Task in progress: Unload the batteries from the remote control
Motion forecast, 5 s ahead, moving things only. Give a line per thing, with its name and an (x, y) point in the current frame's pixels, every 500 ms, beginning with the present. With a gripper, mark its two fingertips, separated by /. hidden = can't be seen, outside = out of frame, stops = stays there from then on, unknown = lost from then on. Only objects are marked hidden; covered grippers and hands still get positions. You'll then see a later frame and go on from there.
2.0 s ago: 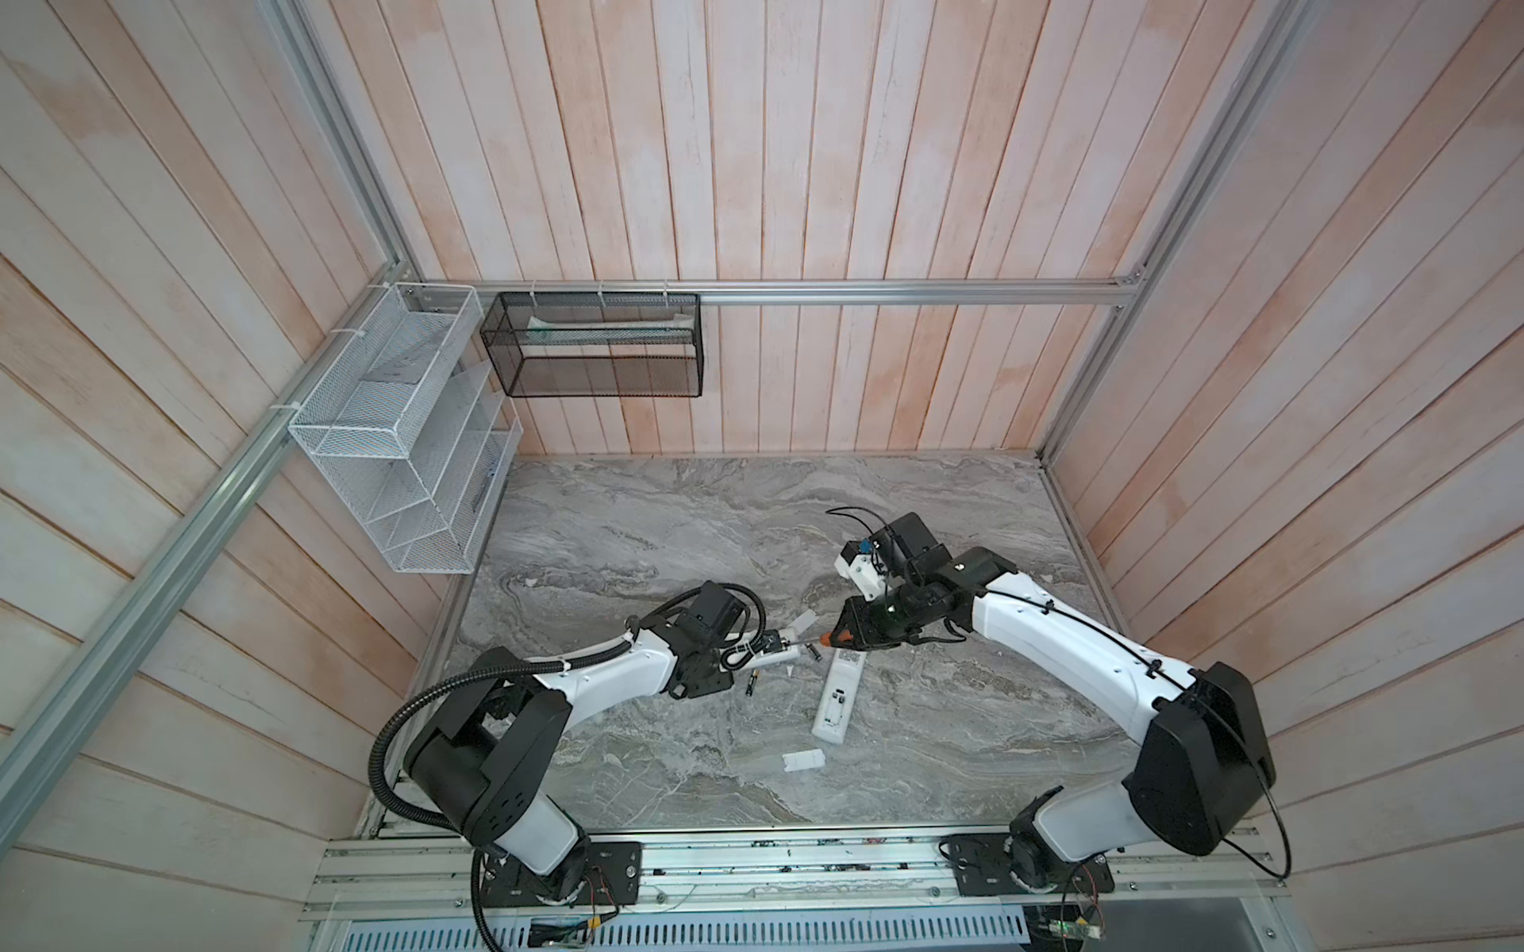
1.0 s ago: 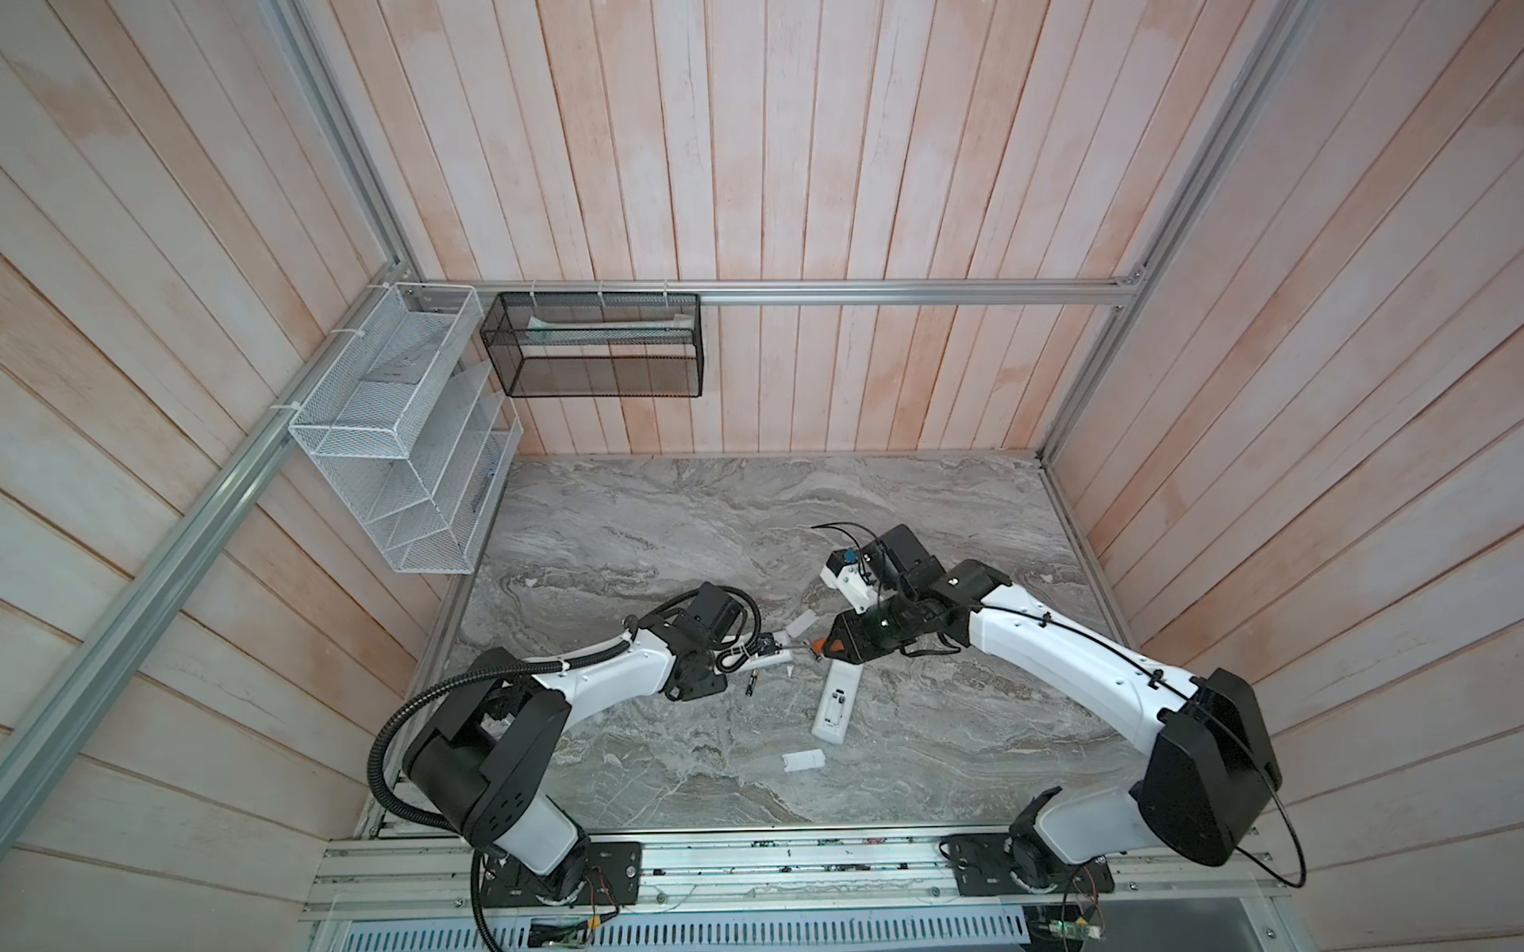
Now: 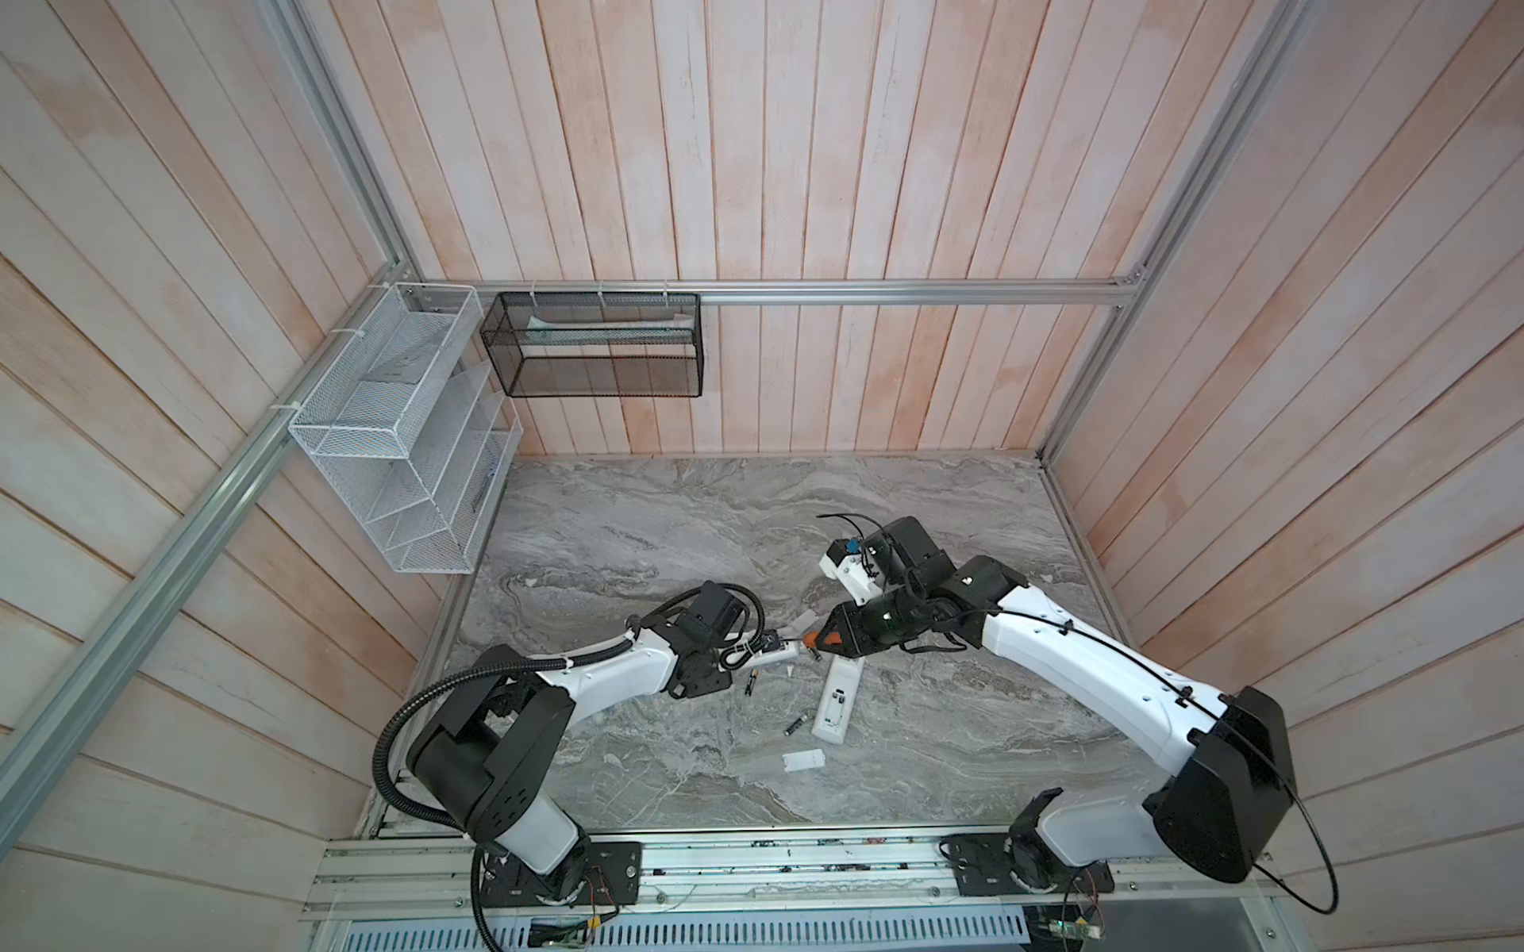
robot's right gripper: (816, 645)/(827, 642) (824, 671)/(835, 671) (824, 652)/(835, 656) (827, 660)/(837, 666) (822, 659)/(832, 665) (819, 666)/(828, 673) (831, 678)/(838, 684) (826, 675)/(833, 679) (827, 679)/(836, 678) (814, 669)/(824, 668) (799, 653)/(808, 658)

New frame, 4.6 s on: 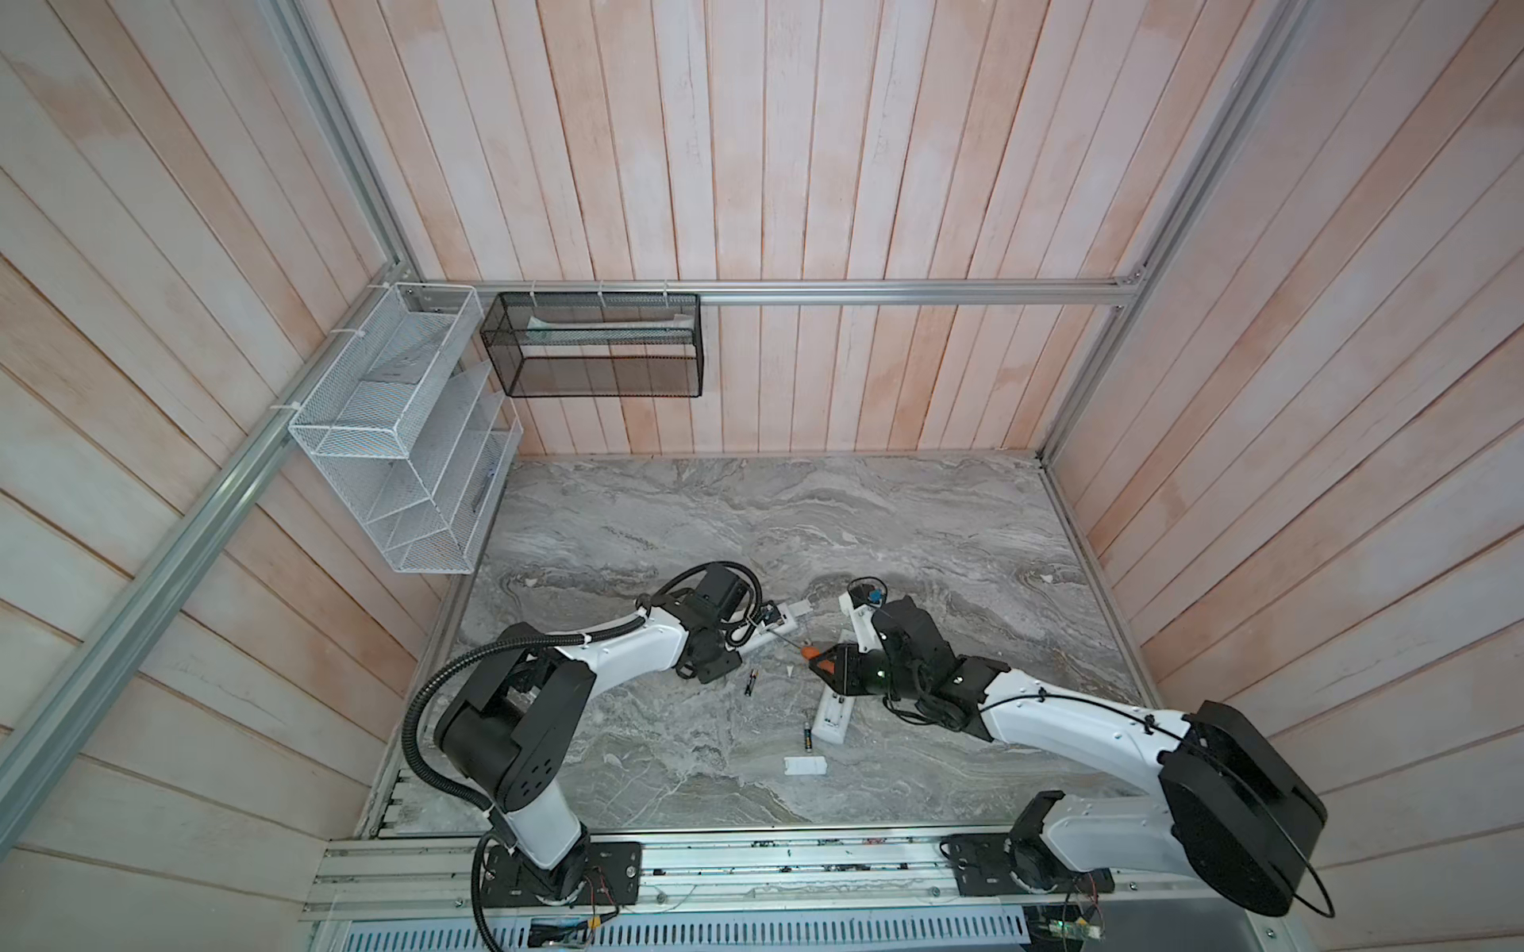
orange-handled screwdriver: (810, 652) (811, 660) (812, 668) (830, 667) (856, 640) (895, 641) (908, 651) (886, 668) (876, 666) stops
small black battery: hidden hidden (788, 631) (797, 624) (844, 615) stops
robot's left gripper: (716, 639)/(728, 664) (712, 636)/(724, 661) (727, 647)/(739, 671) (734, 651)/(745, 675) (736, 652)/(747, 677) (735, 651)/(746, 676) (721, 612)/(751, 662) (658, 564)/(706, 588) (588, 553)/(644, 550) (558, 586)/(613, 575) (575, 589)/(630, 591)
robot's right gripper: (811, 663)/(822, 664) (799, 656)/(808, 662) (814, 679)/(822, 682) (831, 676)/(841, 678) (856, 650)/(867, 653) (901, 617)/(913, 621) (903, 649)/(913, 654) (896, 667)/(925, 684) (938, 567)/(992, 578) (961, 585)/(1017, 586) (956, 579)/(1012, 575)

